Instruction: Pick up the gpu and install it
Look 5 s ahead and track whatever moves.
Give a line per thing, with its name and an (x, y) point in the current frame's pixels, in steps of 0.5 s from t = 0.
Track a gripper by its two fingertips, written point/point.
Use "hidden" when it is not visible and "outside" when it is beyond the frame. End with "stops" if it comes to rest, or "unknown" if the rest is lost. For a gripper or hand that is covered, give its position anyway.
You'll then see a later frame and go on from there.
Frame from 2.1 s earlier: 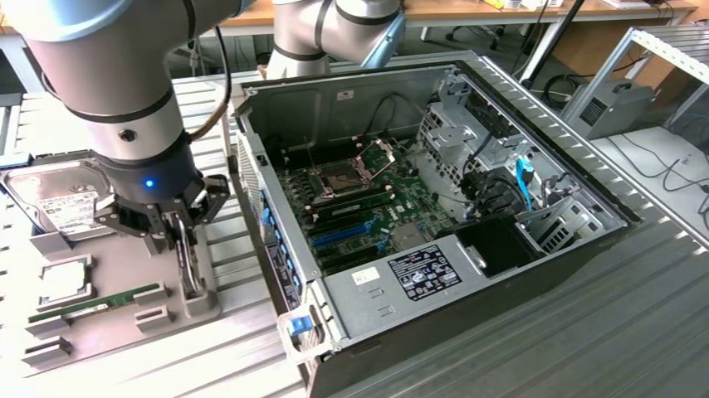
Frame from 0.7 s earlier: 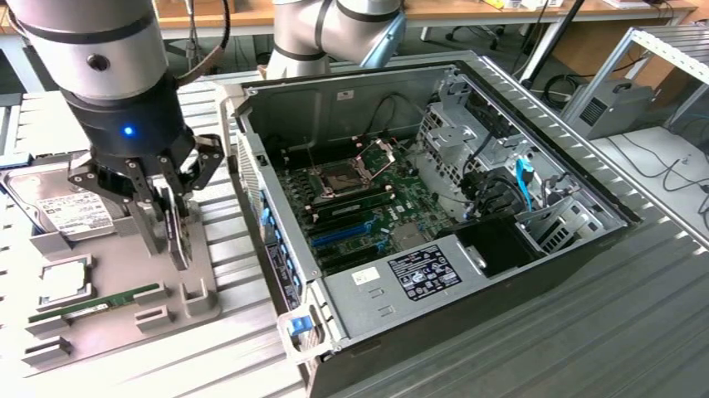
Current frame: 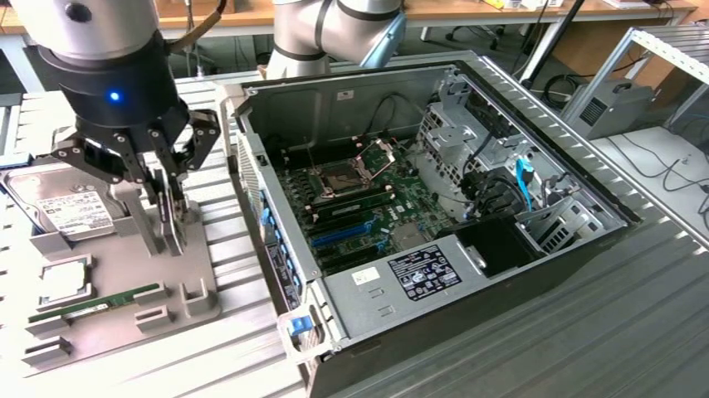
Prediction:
graphics card: (168, 210) (164, 197) (161, 184) (158, 172) (153, 157) (149, 146) (150, 146) (183, 140) (238, 130) (293, 121) (336, 114)
gripper: (176, 191)/(159, 194) (172, 179)/(154, 182) (166, 161)/(147, 165) (162, 148)/(142, 152) (158, 137)/(137, 140) (154, 125)/(132, 128) (154, 125)/(132, 128) (199, 118)/(178, 121) (242, 112)/(224, 114) (288, 105)/(271, 107) (338, 97)/(322, 99)

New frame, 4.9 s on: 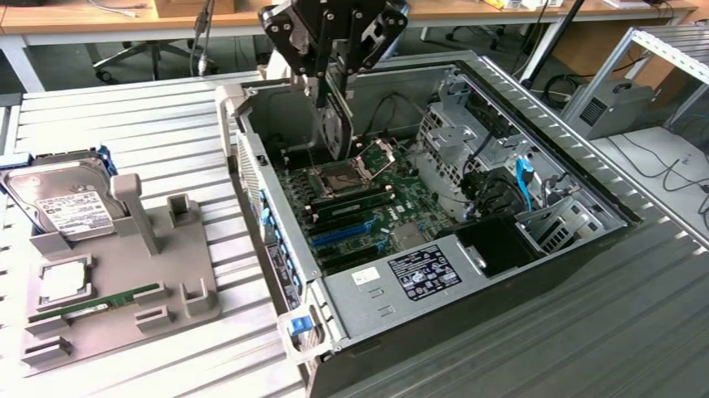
graphics card: (332, 114) (348, 112) (364, 109) (382, 107) (394, 104) (405, 102) (415, 100) (424, 98) (434, 96) (443, 94) (450, 92)
gripper: (335, 98)/(320, 100) (349, 96)/(334, 98) (368, 93)/(353, 95) (383, 91)/(369, 92) (397, 89)/(383, 90) (410, 87)/(397, 88) (423, 85)/(410, 87) (433, 83)/(420, 85) (442, 82)/(430, 84) (452, 81)/(440, 82) (460, 79)/(448, 81)

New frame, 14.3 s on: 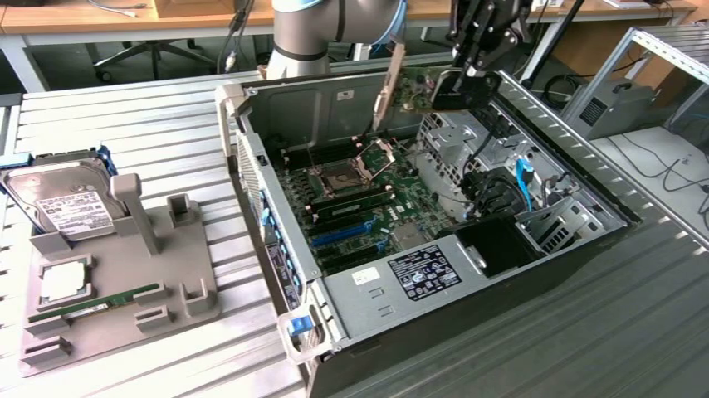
graphics card: (444, 90) (444, 90) (444, 91) (444, 92) (444, 92) (441, 92) (438, 93) (432, 96) (425, 102) (419, 108) (415, 114)
gripper: (456, 77)/(462, 85) (455, 77)/(463, 86) (455, 78)/(463, 86) (455, 78)/(463, 86) (455, 78)/(463, 86) (454, 78)/(462, 86) (451, 79)/(459, 87) (446, 81)/(454, 90) (438, 86)/(445, 94) (431, 93)/(438, 102) (428, 98)/(434, 106)

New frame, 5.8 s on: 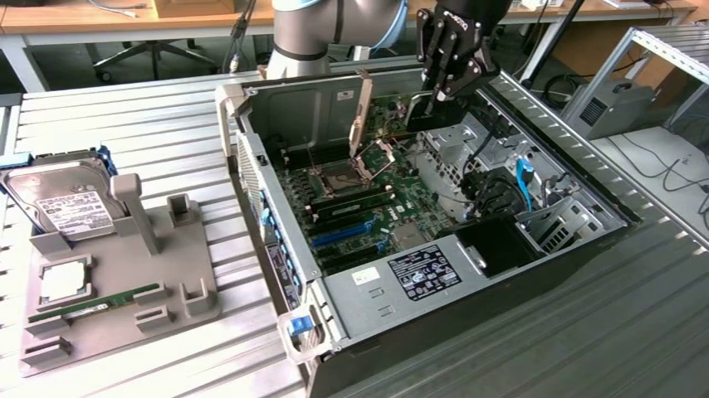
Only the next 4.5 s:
graphics card: (414, 114) (414, 114) (413, 116) (410, 121) (404, 130) (402, 133) (401, 135) (397, 136) (394, 138) (392, 139)
gripper: (427, 99)/(433, 108) (427, 99)/(433, 108) (425, 101)/(432, 110) (422, 107)/(429, 115) (418, 115)/(424, 124) (414, 120)/(420, 129) (413, 122)/(419, 131) (409, 123)/(416, 132) (406, 124)/(412, 133) (405, 126)/(411, 135)

